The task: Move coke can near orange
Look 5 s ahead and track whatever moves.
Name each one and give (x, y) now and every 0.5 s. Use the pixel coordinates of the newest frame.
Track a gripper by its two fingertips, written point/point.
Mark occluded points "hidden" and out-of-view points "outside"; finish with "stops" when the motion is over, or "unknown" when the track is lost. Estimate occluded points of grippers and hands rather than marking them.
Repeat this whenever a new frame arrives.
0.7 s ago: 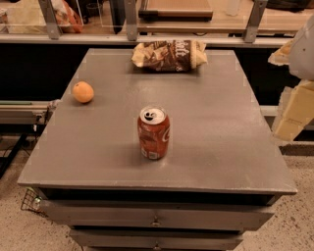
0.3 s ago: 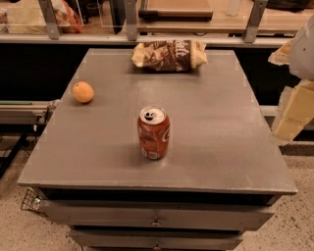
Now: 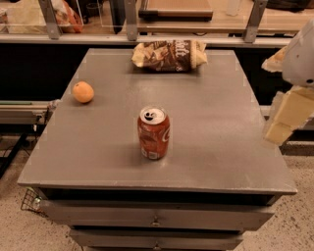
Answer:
red coke can: (154, 133) (154, 133) (154, 133) (154, 133) (154, 133) (153, 133) (152, 129) (151, 118) (150, 99) (133, 96) (112, 85)
robot gripper with yellow fingers: (267, 143)/(263, 66) (236, 155)/(236, 88) (211, 161)/(213, 98) (189, 166)/(192, 103) (167, 170)/(171, 108) (146, 169)/(154, 110) (139, 152)/(147, 109) (138, 134)/(146, 100) (139, 115)/(146, 80) (123, 110)/(129, 79) (103, 97)/(109, 70)

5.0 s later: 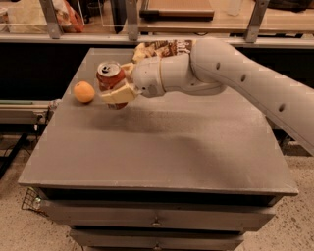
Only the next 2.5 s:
red coke can: (112, 85) (108, 76) (104, 67) (107, 73) (106, 79) (103, 80)
robot gripper with yellow fingers: (103, 97)/(109, 70) (99, 87)/(104, 62) (95, 78)/(100, 53) (98, 82)/(103, 58) (97, 87)/(102, 65) (93, 89)/(99, 65)

